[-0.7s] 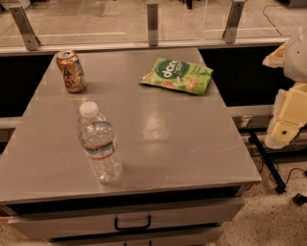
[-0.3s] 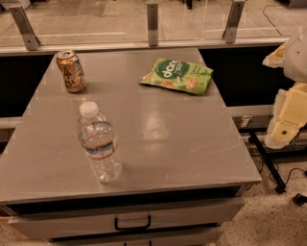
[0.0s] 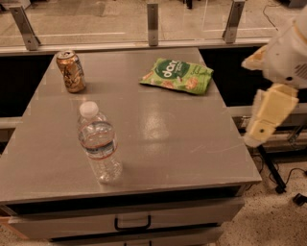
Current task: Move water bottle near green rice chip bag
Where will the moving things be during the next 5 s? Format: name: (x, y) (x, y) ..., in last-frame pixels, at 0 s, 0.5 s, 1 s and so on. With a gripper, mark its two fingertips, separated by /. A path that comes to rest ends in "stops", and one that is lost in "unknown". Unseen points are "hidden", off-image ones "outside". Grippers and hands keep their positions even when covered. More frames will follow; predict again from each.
clear plastic water bottle: (100, 143) (100, 143) (100, 143) (100, 143) (100, 143) (98, 141) (97, 140) (95, 139) (112, 121) (130, 101) (146, 90)
robot gripper with yellow fingers: (250, 142)/(243, 65) (189, 140)/(183, 70) (162, 146)/(157, 77) (153, 156)/(147, 86) (143, 166)/(137, 94) (119, 166)/(119, 104) (94, 165)/(101, 114) (76, 161)/(86, 125) (93, 137)/(100, 111) (111, 116)/(118, 91) (128, 105)/(135, 80)

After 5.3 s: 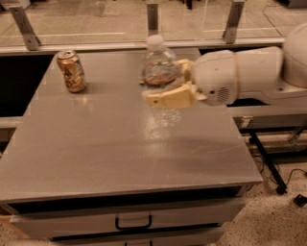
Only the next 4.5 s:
clear plastic water bottle: (162, 82) (197, 62) (213, 57) (219, 59) (225, 62) (223, 65) (222, 71) (222, 75) stops
robot gripper with yellow fingers: (144, 97)/(153, 72) (178, 74)/(187, 52) (194, 67)/(203, 47) (201, 68)/(210, 50) (209, 69)/(216, 53) (207, 72)/(214, 56) (206, 78)/(214, 61) (207, 87)/(216, 63) (211, 99)/(222, 57) (215, 98)/(227, 55)

